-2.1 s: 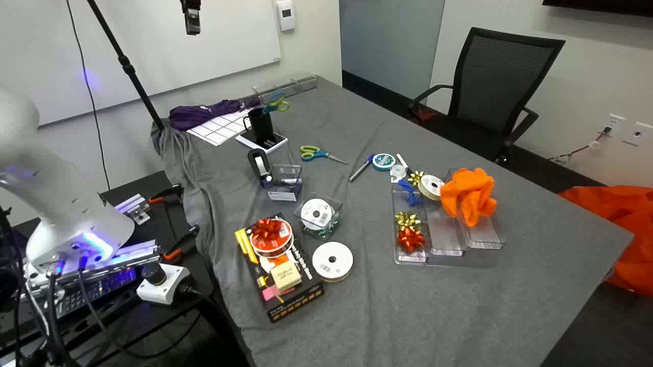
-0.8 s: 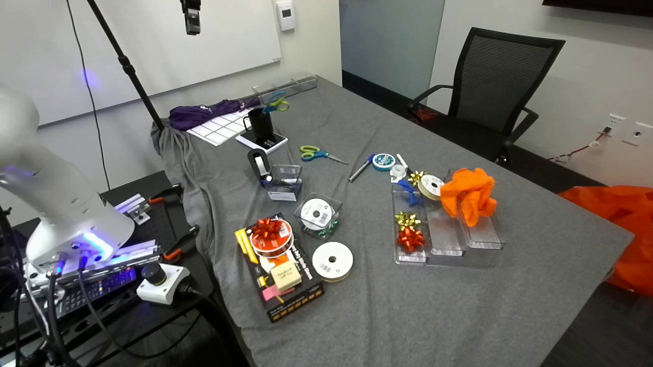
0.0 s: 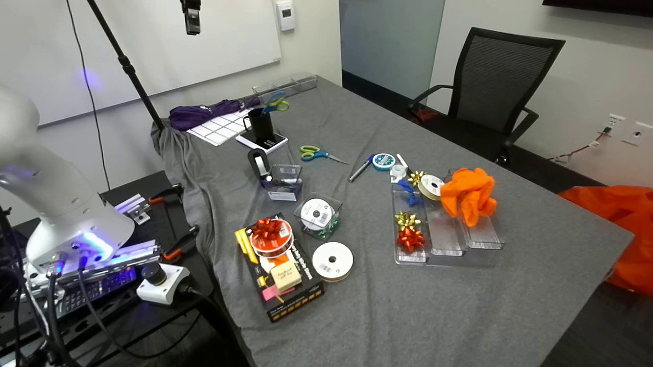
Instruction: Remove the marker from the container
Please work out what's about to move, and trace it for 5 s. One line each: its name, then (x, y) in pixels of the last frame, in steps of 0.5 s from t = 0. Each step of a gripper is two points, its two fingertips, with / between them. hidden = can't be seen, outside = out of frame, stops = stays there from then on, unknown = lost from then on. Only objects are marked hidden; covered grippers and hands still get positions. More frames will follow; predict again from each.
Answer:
gripper: (197, 31)/(193, 33) (197, 31)/(193, 33) (197, 31)/(193, 33) (197, 31)/(193, 33) (197, 31)/(193, 33) (203, 38)/(200, 41) (241, 75)/(233, 66) (262, 108)/(250, 90) (275, 133)/(261, 114) (277, 134)/(263, 116) (285, 161)/(272, 142)

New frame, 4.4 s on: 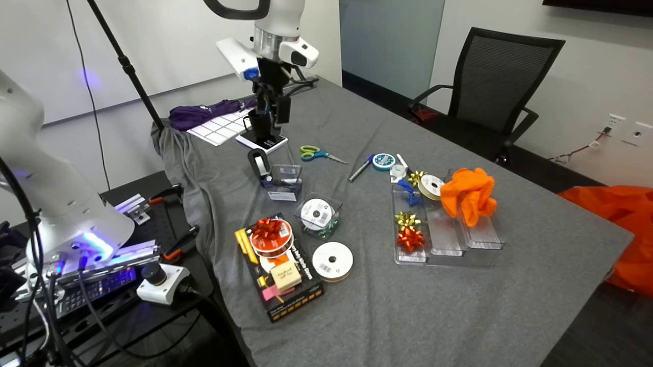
blue-capped marker: (284, 182) (284, 182) (284, 182) (284, 182) (285, 182) (290, 182) (293, 181) (290, 169) (292, 150) (304, 141) (322, 147)
blue-capped marker: (280, 186) (280, 186) (280, 186) (280, 186) (281, 186) (287, 186) (293, 185) (292, 179) stops
gripper: (276, 134)/(262, 115) (284, 155)/(271, 137) (284, 176)/(271, 157) (284, 189)/(272, 170) (280, 194)/(272, 180) (276, 190)/(274, 186) (276, 186)/(274, 182) (271, 174)/(269, 170) (269, 159)/(267, 155) (292, 126)/(290, 121) (329, 138)/(327, 135)

